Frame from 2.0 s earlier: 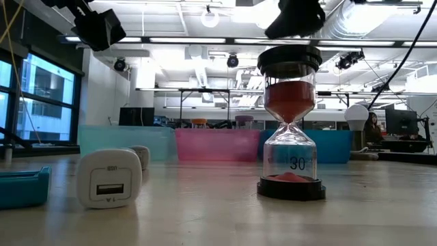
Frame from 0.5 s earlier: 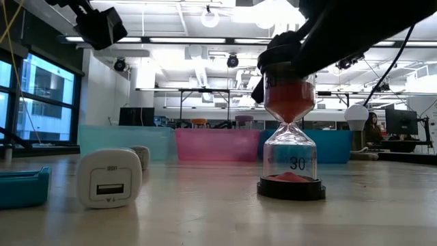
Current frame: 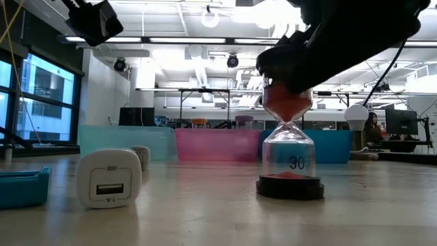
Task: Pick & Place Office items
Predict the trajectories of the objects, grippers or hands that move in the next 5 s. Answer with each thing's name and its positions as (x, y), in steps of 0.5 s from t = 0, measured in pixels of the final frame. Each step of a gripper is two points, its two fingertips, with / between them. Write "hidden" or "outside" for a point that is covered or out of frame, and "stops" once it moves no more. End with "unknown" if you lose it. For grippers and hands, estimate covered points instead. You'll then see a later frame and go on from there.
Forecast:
black hourglass with red sand: (289, 122) (273, 105) (219, 42) (218, 73) (218, 103) (222, 111) (221, 128) (221, 128) (221, 130) (221, 134) (219, 138)
robot's left gripper: (98, 35)/outside (89, 30)/outside (92, 32)/outside (97, 35)/outside stops
robot's right gripper: (285, 91)/(263, 106) (267, 82)/(252, 93) (216, 28)/(215, 35) (208, 56)/(212, 59) (213, 88)/(217, 90) (217, 100)/(221, 101) (214, 117)/(219, 118) (215, 118)/(220, 119) stops

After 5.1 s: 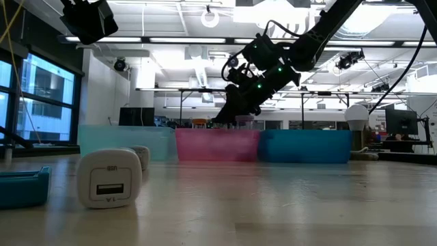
white USB charger: (137, 159) (137, 159) (137, 159) (137, 159) (137, 159) (137, 159) (140, 141) (145, 109) (151, 77) hidden hidden
robot's left gripper: (99, 33)/outside (98, 33)/outside (107, 36)/outside (128, 82)/(84, 86) (149, 116)/(112, 129) (156, 139)/(114, 150) (157, 153)/(114, 162) (140, 161)/(119, 164) (150, 108)/(134, 108) outside outside
robot's right gripper: (216, 120)/(222, 121) (216, 108)/(223, 109) (224, 69)/(228, 74) (246, 45)/(242, 58) (266, 16)/(253, 37) (265, 3)/(251, 26) (264, 11)/(249, 34) (261, 5)/(246, 29) (261, 3)/(247, 30) outside outside

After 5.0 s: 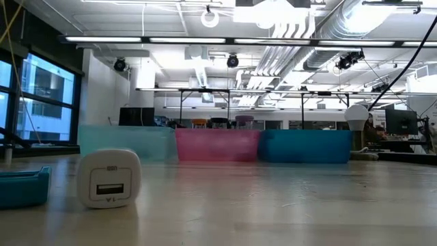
white USB charger: hidden hidden hidden (195, 1) (194, 5) (193, 10) (195, 13) (198, 16) (202, 20) (264, 85) (294, 104)
robot's left gripper: outside outside outside outside (200, 8)/outside (200, 13)/outside (204, 31)/(197, 12) (203, 23)/(194, 2) (209, 16)/outside (200, 4)/outside (181, 49)/(174, 29)
robot's right gripper: outside outside outside outside outside (200, 1)/(189, 2) (195, 13)/(184, 11) (193, 12)/(186, 11) (196, 22)/(190, 20) (250, 84)/(246, 82) (293, 101)/(293, 97)

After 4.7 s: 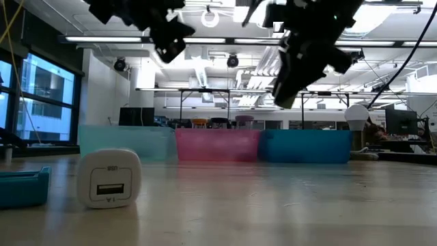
white USB charger: (285, 98) (299, 108) hidden hidden hidden hidden hidden hidden hidden hidden hidden
robot's left gripper: (190, 27)/(180, 4) (180, 43)/(172, 22) (173, 36)/(163, 12) (175, 38)/(165, 14) (167, 13)/outside outside outside outside (115, 12)/outside (82, 62)/(22, 15) (53, 117)/outside
robot's right gripper: (274, 102)/(271, 98) (293, 112)/(293, 109) (286, 132)/(288, 131) (278, 130)/(282, 130) (277, 126)/(284, 120) (265, 92)/(273, 91) (262, 80)/(267, 83) (259, 74)/(264, 78) (260, 71)/(263, 76) (267, 63)/(265, 72) (273, 52)/(267, 64)

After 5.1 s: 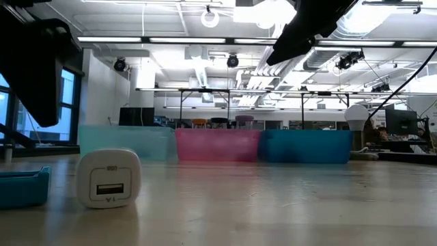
teal stapler: (22, 189) (22, 189) (23, 188) (25, 187) (35, 118) (90, 76) hidden hidden hidden hidden hidden
robot's left gripper: (51, 121)/outside (35, 134)/outside (32, 168)/outside (2, 194)/outside (26, 157)/(5, 159) (100, 66)/(95, 63) (138, 87)/(139, 87) (146, 125)/(153, 124) (139, 115)/(147, 113) (77, 35)/(86, 22) outside
robot's right gripper: (273, 51)/(268, 64) (278, 54)/(271, 67) (281, 48)/(271, 64) (281, 46)/(270, 63) (292, 38)/(277, 59) (301, 30)/(285, 54) (300, 30)/(287, 54) (304, 38)/(290, 60) (318, 40)/(299, 62) (327, 32)/(306, 58) outside/(314, 36)

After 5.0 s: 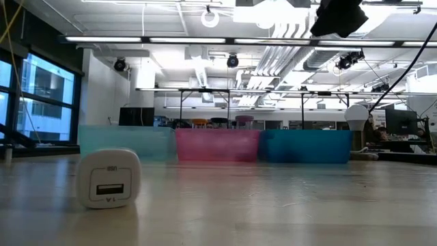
robot's left gripper: outside outside outside outside outside outside outside outside outside outside (110, 101)/(112, 99)
robot's right gripper: outside/(314, 36) outside/(310, 24) outside/(312, 23) outside/(312, 23) outside/(311, 24) outside/(309, 20) outside/(309, 20) outside/(309, 20) outside/(309, 20) outside/(316, 14) outside

